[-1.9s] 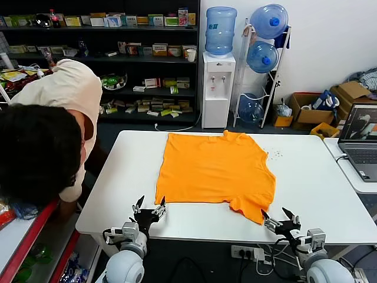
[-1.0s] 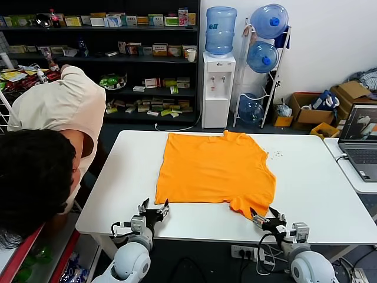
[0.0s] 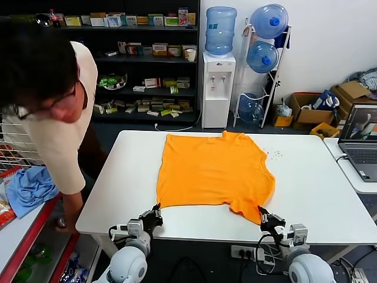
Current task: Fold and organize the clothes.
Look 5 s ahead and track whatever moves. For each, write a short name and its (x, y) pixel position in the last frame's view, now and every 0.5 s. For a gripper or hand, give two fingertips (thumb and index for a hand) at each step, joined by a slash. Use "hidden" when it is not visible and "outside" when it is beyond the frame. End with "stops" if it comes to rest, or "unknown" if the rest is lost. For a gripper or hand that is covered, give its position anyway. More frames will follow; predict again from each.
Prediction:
orange T-shirt: (216, 173) (215, 180) (215, 181) (216, 172) (216, 171) (216, 171) (216, 171) (216, 175) (217, 179) (215, 189) (214, 196)
red drink can: (61, 223) (74, 179) (81, 152) hidden hidden hidden hidden hidden (70, 222) (40, 185) (18, 157)
hand on the left: (59, 218)/(57, 229) (77, 176)/(77, 186) (88, 151)/(89, 160) outside outside outside outside outside outside outside outside
hand on the right: outside outside (80, 147)/(82, 150) (48, 219)/(46, 226) outside outside outside outside (70, 209)/(75, 220) (44, 180)/(42, 187) (16, 155)/(11, 159)
robot's left gripper: (159, 203)/(160, 203) (150, 203)/(151, 203) (154, 193)/(155, 193) (158, 177)/(159, 177) (158, 174)/(162, 174) (153, 183)/(169, 185) (156, 189)/(175, 190) (163, 191)/(170, 192) (162, 199)/(163, 199) (156, 215)/(157, 215) (147, 217)/(158, 220)
robot's right gripper: (262, 208)/(260, 208) (270, 221)/(268, 221) (272, 203)/(270, 203) (274, 182)/(272, 182) (269, 176)/(262, 176) (283, 192)/(263, 194) (283, 201)/(268, 202) (278, 203)/(276, 203) (283, 207)/(281, 207) (281, 226)/(279, 226) (292, 222)/(279, 225)

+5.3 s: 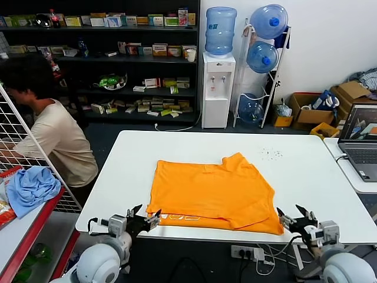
orange T-shirt: (214, 196) (214, 196) (214, 196) (214, 196) (213, 196) (212, 198) (211, 200) (212, 206) stops
hand on the right: (3, 150)/(1, 155) outside outside (19, 136)/(12, 140) (52, 204)/(48, 211) (51, 223)/(47, 230) (39, 225)/(34, 232) (44, 247)/(39, 258) (42, 231)/(37, 237) (38, 234)/(33, 241) (37, 240)/(31, 248)
robot's left gripper: (143, 208)/(161, 212) (151, 176)/(171, 180) (154, 159)/(173, 160) (154, 160)/(170, 162) (160, 164)/(166, 164) (158, 161)/(160, 161) (158, 173)/(159, 173) (159, 196)/(160, 196) (149, 198)/(160, 201) (140, 201)/(160, 203) (148, 204)/(156, 205)
robot's right gripper: (298, 204)/(278, 207) (287, 172)/(267, 172) (269, 160)/(252, 159) (249, 163)/(238, 164) (244, 164)/(242, 164) (248, 158)/(247, 158) (260, 178)/(258, 178) (260, 203)/(257, 204) (265, 206)/(249, 209) (267, 209)/(245, 213) (266, 209)/(245, 214)

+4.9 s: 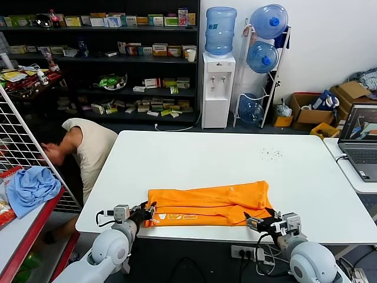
orange T-shirt: (212, 206) (207, 205) (194, 202) (181, 200) (179, 198) (185, 199) (188, 200) stops
green drink can: hidden hidden hidden (55, 167) (35, 156) (15, 146) hidden hidden hidden hidden hidden
hand on the left: outside outside outside outside outside (15, 150)/(9, 154) (5, 147)/(1, 151) (4, 147)/(1, 151) (4, 146)/(1, 150) outside outside
hand on the right: (37, 242)/(31, 249) (39, 235)/(34, 243) (47, 205)/(42, 213) (55, 175)/(51, 183) (44, 157)/(39, 164) (29, 152)/(24, 156) outside (59, 220)/(54, 226) (47, 226)/(42, 232) (37, 232)/(32, 239) outside
robot's left gripper: (147, 204)/(157, 204) (148, 201)/(149, 201) (114, 188)/(115, 188) (123, 182)/(125, 182) (161, 184)/(162, 184) (187, 186)/(189, 186) (202, 191)/(204, 191) (190, 179)/(203, 177) (151, 181)/(170, 180) (150, 192)/(168, 193) (160, 197)/(174, 198)
robot's right gripper: (267, 209)/(245, 214) (265, 208)/(243, 213) (264, 205)/(242, 209) (266, 199)/(244, 202) (281, 183)/(258, 185) (286, 180)/(263, 181) (286, 181)/(263, 181) (282, 180)/(259, 180) (279, 182)/(257, 184) stops

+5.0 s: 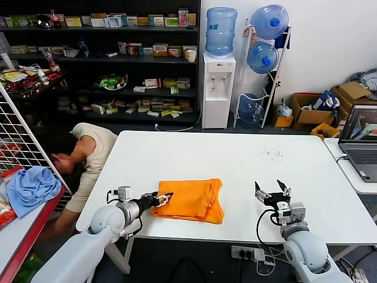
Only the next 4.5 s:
orange T-shirt: (188, 200) (190, 200) (154, 194) (94, 179) (61, 166) (90, 175) (121, 183) (165, 181) (189, 181) (194, 182)
green drink can: hidden hidden hidden hidden hidden hidden (79, 177) (73, 175) (71, 181) (66, 231)
hand on the right: outside outside outside outside (35, 231)/(31, 238) outside outside (32, 244)/(28, 251) (34, 247)/(31, 254) (60, 248)/(68, 256)
robot's left gripper: (160, 196)/(174, 198) (167, 199)/(172, 199) (139, 191)/(141, 192) (78, 171)/(80, 172) (50, 152)/(52, 153) (97, 171)/(99, 172) (139, 180)/(141, 180) (184, 179)/(186, 179) (207, 173)/(214, 172) (178, 169)/(197, 169)
robot's right gripper: (279, 181)/(257, 183) (279, 180)/(256, 181) (273, 177)/(251, 179) (269, 175)/(246, 177) (265, 177)/(243, 179) (269, 181)/(247, 182) (274, 181)/(252, 183) (279, 181)/(256, 182) (280, 180)/(258, 181) (279, 176)/(257, 178)

